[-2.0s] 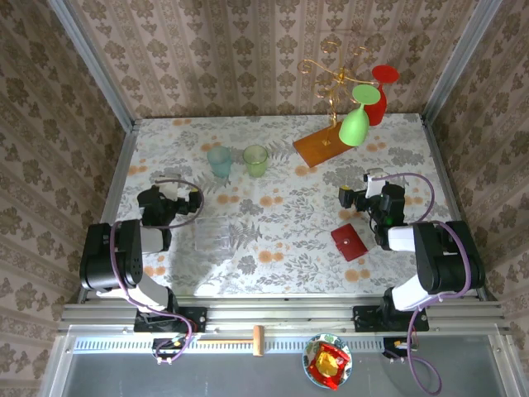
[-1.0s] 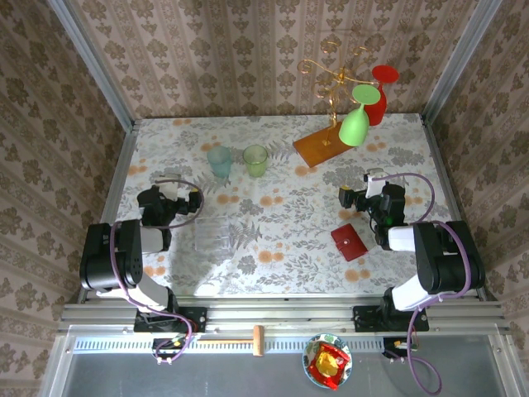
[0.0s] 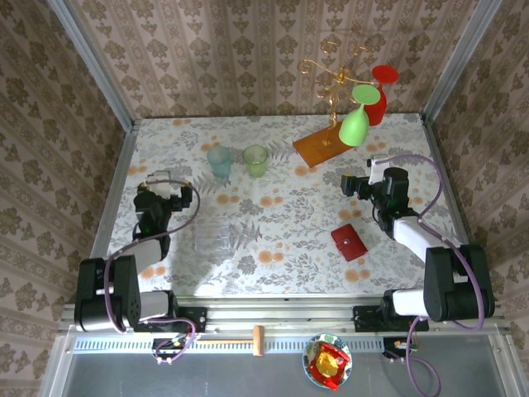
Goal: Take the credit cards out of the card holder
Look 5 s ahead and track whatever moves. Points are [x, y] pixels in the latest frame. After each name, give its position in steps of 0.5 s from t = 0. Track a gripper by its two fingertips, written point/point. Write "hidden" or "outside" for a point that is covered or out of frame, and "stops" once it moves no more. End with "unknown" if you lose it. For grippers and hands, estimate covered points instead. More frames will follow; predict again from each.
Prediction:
clear acrylic card stand: [212, 237] [212, 237] [212, 237] [212, 237] [212, 237] [221, 231] [236, 221] [252, 210] [271, 196] [278, 192] [279, 192]
robot's left gripper: [154, 181]/[184, 181] [157, 184]/[181, 179] [178, 215]/[193, 209] [190, 221]/[198, 218] [194, 224]/[199, 223] [197, 226]/[200, 226] [204, 221]/[205, 221] [239, 195]/[240, 194] [258, 183]/[259, 183] [263, 179]/[263, 179] [262, 180]/[266, 180]
robot's right gripper: [346, 175]/[373, 172] [333, 191]/[354, 191] [314, 203]/[334, 203] [313, 201]/[334, 202] [315, 201]/[336, 201] [316, 203]/[337, 203] [319, 202]/[341, 202] [336, 199]/[358, 203] stops

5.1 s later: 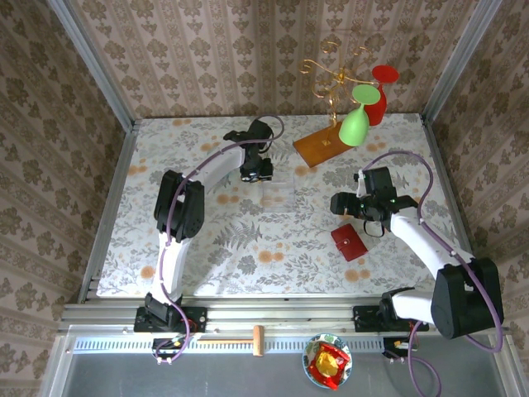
red card holder: [349, 242] [349, 242] [347, 243] [348, 247] [353, 251] [358, 255] [356, 254] [348, 253] [334, 249] [304, 243] [292, 240]
robot's left gripper: [262, 180]/[266, 180] [259, 177]/[267, 176] [240, 177]/[248, 176] [224, 187]/[232, 185] [221, 188]/[229, 186] [219, 185]/[228, 183] [219, 188]/[228, 185] [219, 188]/[228, 186] [214, 189]/[223, 186] [210, 193]/[219, 190] [210, 195]/[219, 192]
robot's right gripper: [335, 204]/[357, 207] [333, 215]/[355, 220] [324, 220]/[346, 226] [308, 234]/[330, 237] [325, 253]/[351, 258] [347, 243]/[376, 253] [344, 249]/[372, 257] [336, 250]/[360, 255] [324, 246]/[346, 249] [287, 243]/[309, 244] [266, 241]/[288, 241]

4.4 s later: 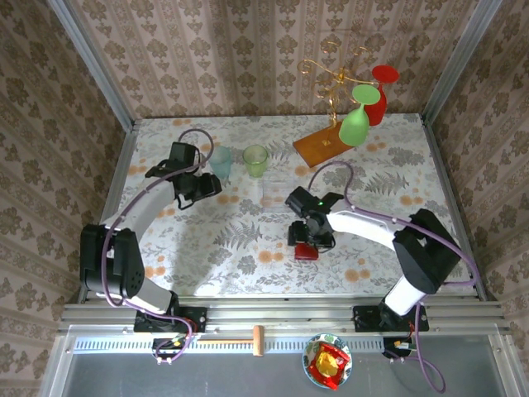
red card holder: [307, 244] [295, 241] [283, 238] stops
robot's left gripper: [209, 192]/[218, 189] [210, 195]/[219, 192] [210, 194]/[220, 191] [219, 197]/[228, 194] [221, 200]/[229, 197] [218, 199]/[226, 196] [217, 199]/[225, 195] [219, 201]/[227, 197] [233, 203]/[241, 199] [251, 206]/[259, 203] [253, 197]/[261, 194]
robot's right gripper: [295, 242]/[317, 244] [267, 240]/[288, 240] [267, 239]/[289, 239] [265, 234]/[291, 234] [277, 231]/[290, 231] [277, 234]/[287, 234] [278, 236]/[286, 236] [280, 235]/[283, 235] [283, 233]/[284, 234] [286, 232]/[291, 234] [299, 236]/[307, 238]

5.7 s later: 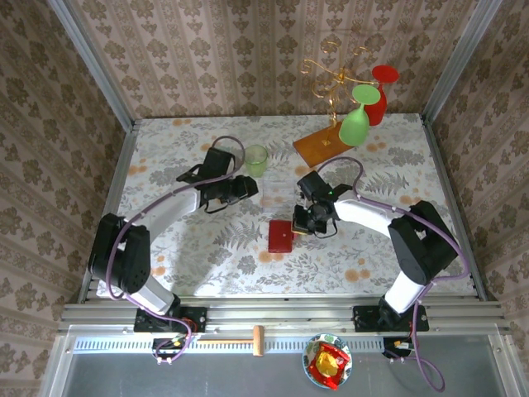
red card holder: [280, 237] [271, 237] [265, 237] [268, 237] [275, 238] [278, 239] [281, 240] [282, 240] [281, 241] [279, 242] [277, 243]
robot's left gripper: [247, 194]/[256, 190] [229, 193]/[237, 188] [231, 196]/[239, 192] [248, 206]/[256, 203] [265, 212]/[271, 210] [283, 220]/[289, 218] [294, 224]/[298, 223] [295, 228]/[298, 227] [290, 224]/[294, 222] [272, 227]/[280, 225] [259, 230]/[267, 228]
robot's right gripper: [295, 230]/[296, 230] [274, 221]/[275, 221] [270, 222]/[271, 222] [294, 228]/[295, 228] [308, 235]/[309, 235] [315, 232]/[316, 232] [315, 229]/[322, 230] [303, 223]/[306, 224] [303, 236]/[306, 237] [298, 227]/[307, 228] [296, 235]/[301, 235]

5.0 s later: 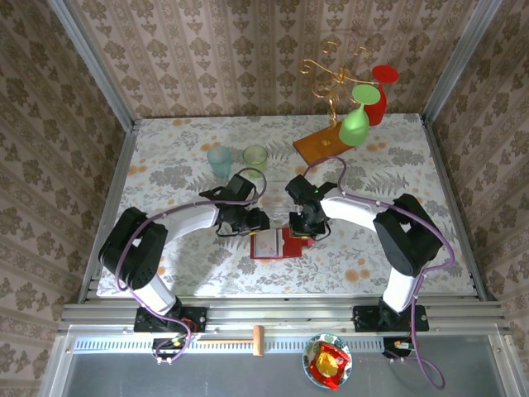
robot's left gripper: [259, 230]/[267, 228] [251, 237]/[260, 235] [250, 240]/[258, 238] [250, 241]/[259, 239] [250, 241]/[258, 239] [247, 239]/[256, 236] [258, 238]/[263, 236] [262, 240]/[266, 238] [259, 245]/[263, 243] stops
robot's right gripper: [295, 235]/[301, 236] [295, 239]/[302, 239] [293, 232]/[301, 232] [281, 237]/[288, 238] [285, 242]/[291, 243] [285, 238]/[291, 238] [278, 237]/[284, 238] [278, 234]/[284, 236] [273, 234]/[279, 237] [273, 237]/[277, 240] [271, 241]/[276, 243]

